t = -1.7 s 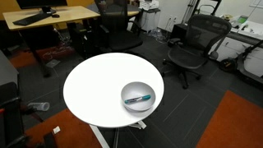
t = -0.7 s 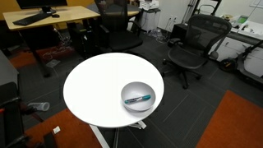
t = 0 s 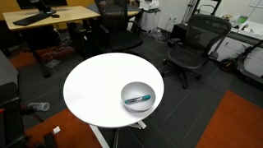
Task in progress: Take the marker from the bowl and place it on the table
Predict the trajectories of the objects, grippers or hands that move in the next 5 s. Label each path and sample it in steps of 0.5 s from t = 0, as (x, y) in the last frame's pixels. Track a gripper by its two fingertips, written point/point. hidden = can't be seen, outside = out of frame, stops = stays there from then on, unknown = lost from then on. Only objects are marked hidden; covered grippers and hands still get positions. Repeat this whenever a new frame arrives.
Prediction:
gripper: (45, 9)/outside (75, 34)/(77, 19) (98, 53)/(99, 38) (116, 68)/(114, 52) (127, 81)/(123, 66) (134, 90)/(129, 75) (134, 91)/(129, 76) (133, 96)/(128, 81) (137, 101)/(132, 87) (141, 106)/(136, 92) (144, 106)/(139, 96)

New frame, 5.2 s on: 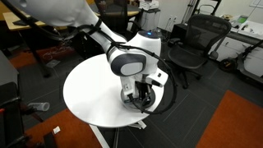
teal marker: (138, 99) (138, 100) (137, 96) (128, 86) (118, 77) (109, 72) (104, 73) (103, 78) (104, 81) (105, 83) (106, 84)
gripper: (144, 106)/(141, 98) (144, 102)/(143, 100) (144, 99)/(143, 96) (138, 88)/(137, 85) (126, 78)/(124, 76) (116, 73)/(115, 71) (110, 72)/(109, 70) (110, 78)/(108, 76) (111, 79)/(105, 74) (113, 72)/(105, 65) (109, 65)/(100, 58)

